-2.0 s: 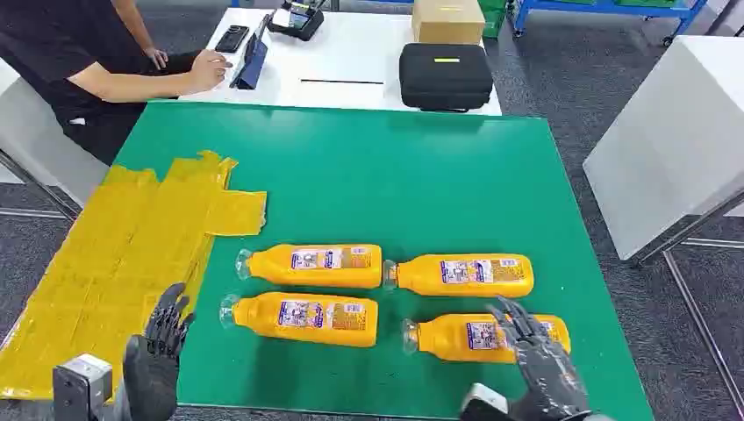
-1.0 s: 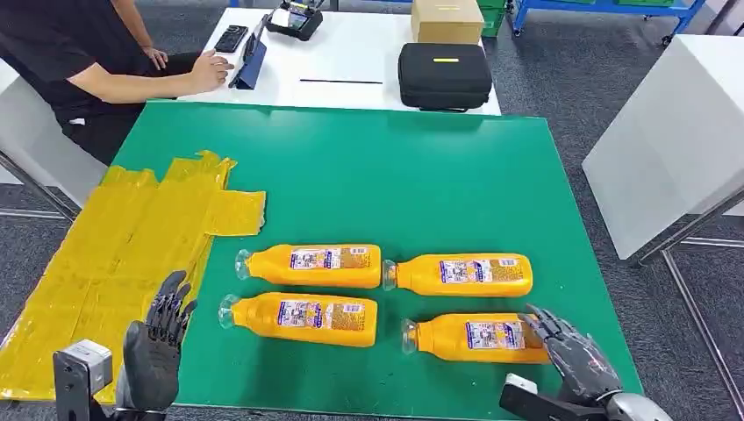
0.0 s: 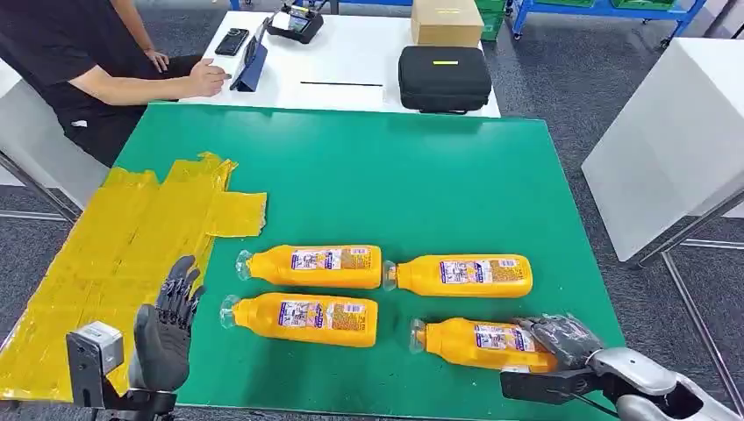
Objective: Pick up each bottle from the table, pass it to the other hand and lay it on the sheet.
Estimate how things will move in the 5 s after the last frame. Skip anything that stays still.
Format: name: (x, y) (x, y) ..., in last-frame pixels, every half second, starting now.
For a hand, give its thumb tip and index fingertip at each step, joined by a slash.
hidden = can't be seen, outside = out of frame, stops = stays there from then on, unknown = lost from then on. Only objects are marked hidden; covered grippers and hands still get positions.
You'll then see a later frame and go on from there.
orange detergent bottle: (494, 345) (525, 295) (509, 220) (368, 176) (305, 184) (256, 201) (221, 213) (205, 226) (193, 234) (155, 240) (155, 258)
left robot hand: (148, 306)/(188, 257) (152, 317)/(186, 264) (193, 313)/(189, 240) (230, 298)/(207, 203) (243, 285)/(219, 190) (254, 272)/(223, 184) (263, 261)/(236, 171) (263, 261)/(245, 180) (251, 267)/(232, 202) (201, 267)/(151, 222) (186, 276)/(139, 235)
right robot hand: (518, 370)/(515, 321) (504, 355)/(541, 304) (452, 307)/(509, 260) (344, 262)/(398, 206) (313, 271)/(354, 203) (289, 280)/(309, 204) (270, 282)/(283, 210) (261, 284)/(266, 216) (254, 295)/(261, 221) (281, 296)/(293, 217) (306, 291)/(312, 223)
human hand on the left: (212, 60)/(230, 76) (211, 57)/(232, 73) (211, 58)/(231, 75) (215, 57)/(230, 74) outside outside (121, 16)/(129, 26) outside (137, 5)/(148, 14) (128, 14)/(143, 32) outside
human hand on the right: (167, 58)/(162, 71) (168, 56)/(163, 69) (168, 57)/(162, 70) (167, 57)/(162, 70) (162, 57)/(164, 73) (156, 50)/(160, 64) stops

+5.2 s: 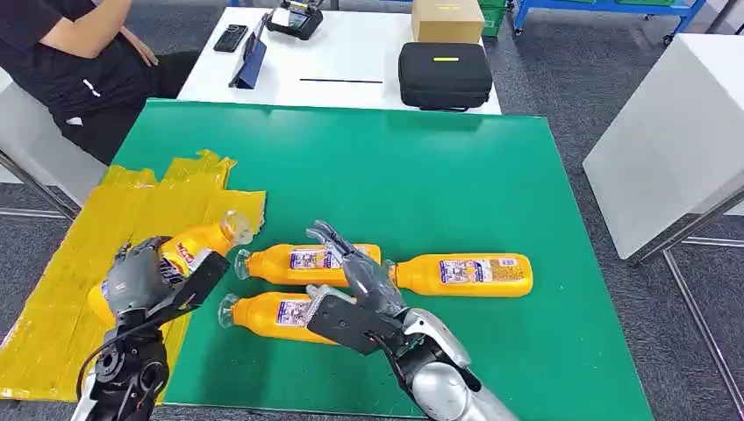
orange detergent bottle: (169, 269) (178, 269) (178, 256) (189, 257) (195, 262) (189, 263) (185, 263) (153, 188) (164, 145) (175, 102) (191, 75)
orange detergent bottle: (302, 319) (302, 319) (302, 319) (302, 319) (292, 313) (274, 304) (316, 227) (285, 234) (261, 246) (237, 258) (223, 267)
left robot hand: (195, 283)/(163, 238) (203, 281)/(170, 234) (202, 272)/(170, 222) (192, 254)/(166, 202) (186, 254)/(179, 204) (186, 270)/(205, 221) (251, 279)/(253, 221) (285, 279)/(258, 223) (270, 275)/(252, 223) (256, 270)/(246, 223) (249, 270)/(235, 229)
right robot hand: (309, 290)/(309, 230) (304, 306)/(311, 247) (303, 335)/(314, 279) (305, 345)/(316, 292) (298, 348)/(310, 295) (288, 355)/(298, 299) (312, 292)/(343, 230) (289, 298)/(324, 236) (276, 305)/(294, 239) (262, 312)/(264, 242) (253, 318)/(247, 247)
human hand on the left: outside (134, 7)/(148, 18) (129, 1)/(147, 16) (117, 9)/(139, 31) (124, 18)/(142, 38) (137, 26)/(149, 43) (186, 172)/(194, 184) (142, 120)/(160, 129) (158, 109)/(174, 123) (175, 99)/(188, 117) (197, 98)/(212, 111)
human hand on the right: (151, 52)/(156, 64) (151, 52)/(157, 64) (151, 52)/(157, 63) (151, 51)/(157, 63) (154, 52)/(158, 67) (159, 55)/(160, 72) (164, 57)/(163, 76) (166, 59)/(164, 78) (160, 56)/(162, 72) (153, 52)/(159, 66) (160, 53)/(162, 69)

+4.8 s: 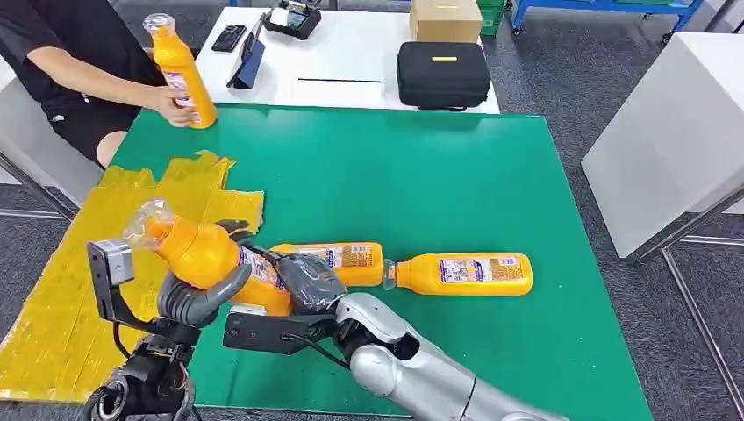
orange detergent bottle: (181, 76) (197, 74) stops
orange detergent bottle: (223, 265) (203, 256) (162, 234) (169, 239) (191, 239) (200, 240) (180, 213) (146, 168) (113, 124) (121, 103) (139, 89)
orange detergent bottle: (314, 264) (314, 264) (314, 264) (316, 264) (318, 265) (323, 264) (323, 256) (318, 242) (313, 228) (293, 218) (269, 207)
left robot hand: (248, 268)/(243, 223) (231, 263)/(211, 221) (194, 248)/(171, 201) (211, 253)/(184, 204) (237, 258)/(207, 210) (232, 247)/(202, 193) (216, 232)/(195, 175) (209, 220)/(199, 169) (201, 209)/(204, 163) (223, 208)/(220, 164) (252, 209)/(240, 167)
right robot hand: (253, 316)/(245, 244) (270, 304)/(272, 233) (306, 269)/(321, 201) (313, 263)/(329, 206) (315, 280)/(334, 229) (326, 284)/(349, 232) (332, 277)/(357, 227) (330, 269)/(355, 225) (329, 260)/(353, 224) (315, 259)/(335, 217) (298, 260)/(315, 209)
human hand on the left: (185, 93)/(196, 114) (181, 84)/(195, 94) (135, 65)/(146, 74) (135, 103)/(147, 109) (136, 102)/(147, 107) (137, 81)/(148, 88) (133, 82)/(144, 94) (125, 107)/(137, 125) (118, 132)/(129, 157) (122, 128)/(133, 149) (129, 117)/(140, 132)
human hand on the right: (149, 50)/(158, 63) (165, 55)/(164, 73) (155, 65)/(153, 82) (127, 88)/(118, 102) (129, 87)/(118, 101) (134, 91)/(124, 106) (137, 94)/(127, 110) (137, 94)/(126, 111) (136, 95)/(125, 111) (133, 93)/(121, 108) (130, 89)/(117, 103)

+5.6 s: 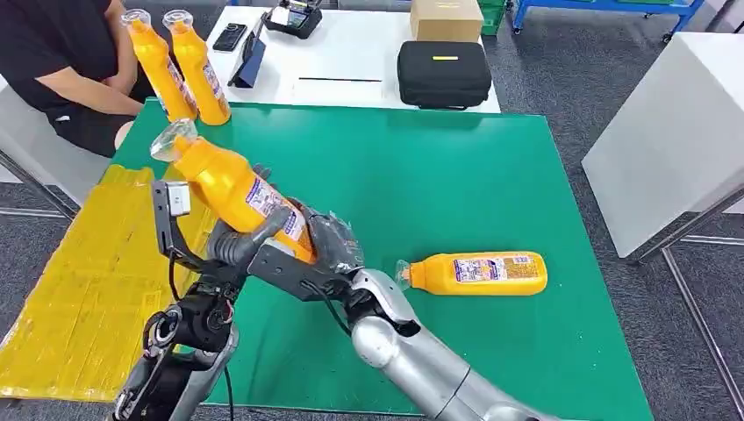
orange detergent bottle: (241, 195) (217, 193) (192, 208) (179, 244) (181, 249) (182, 255) (183, 261) (176, 238) (157, 173) (137, 108) (126, 69)
orange detergent bottle: (475, 273) (475, 273) (475, 273) (475, 273) (476, 273) (478, 274) (479, 274) (456, 264) (395, 237) (334, 210) (287, 190)
left robot hand: (286, 210)/(264, 170) (262, 206)/(236, 176) (232, 223)/(198, 192) (211, 257)/(182, 216) (208, 256)/(182, 216) (198, 244)/(176, 206) (187, 232)/(171, 197) (192, 221)/(177, 186) (223, 213)/(203, 173) (253, 204)/(228, 160) (282, 201)/(248, 155)
right robot hand: (277, 262)/(289, 200) (265, 261)/(278, 202) (293, 248)/(308, 186) (362, 234)/(374, 165) (399, 243)/(409, 180) (433, 262)/(441, 204) (466, 281)/(474, 227) (463, 287)/(471, 235) (405, 276)/(417, 220) (346, 265)/(364, 204) (300, 254)/(321, 192)
human hand on the left: (137, 104)/(149, 112) (138, 102)/(149, 110) (138, 101)/(150, 109) (138, 101)/(150, 109) (139, 115)/(148, 124) (142, 151)/(141, 162) (145, 187)/(135, 200) (140, 189)/(130, 204) (124, 142)/(128, 158) (107, 95)/(125, 111) (105, 66)/(126, 83)

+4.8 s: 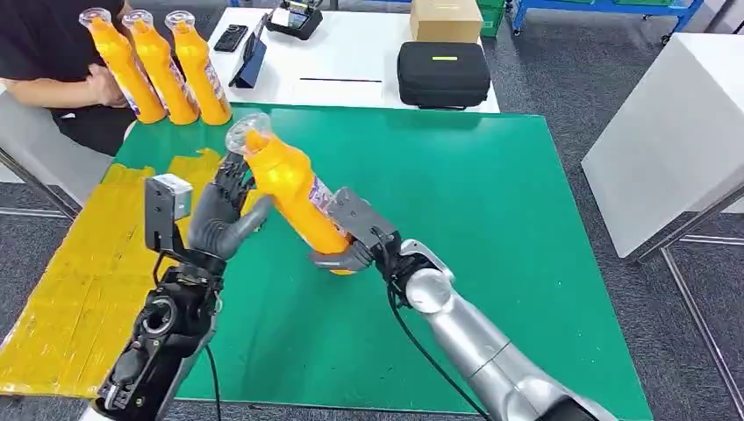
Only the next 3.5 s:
orange detergent bottle: (298, 194) (272, 186) (244, 183) (211, 177) (170, 210) (182, 242) (189, 250) (192, 252)
left robot hand: (271, 199)/(243, 152) (293, 203)/(257, 157) (281, 200)/(267, 156) (252, 188)/(219, 165) (207, 223)/(180, 177) (222, 253)/(196, 209) (201, 231)/(196, 175) (174, 204)/(189, 134)
right robot hand: (312, 258)/(331, 195) (284, 250)/(308, 188) (268, 250)/(294, 187) (267, 247)/(286, 179) (311, 205)/(326, 157) (341, 188)/(344, 153) (378, 192)/(375, 141) (412, 199)/(403, 128)
human hand on the left: (98, 66)/(123, 84) (114, 69)/(129, 84) (120, 80)/(134, 92) (122, 83)/(136, 95) (122, 84)/(136, 95) (122, 84)/(136, 95) (99, 75)/(119, 81) (77, 66)/(101, 66)

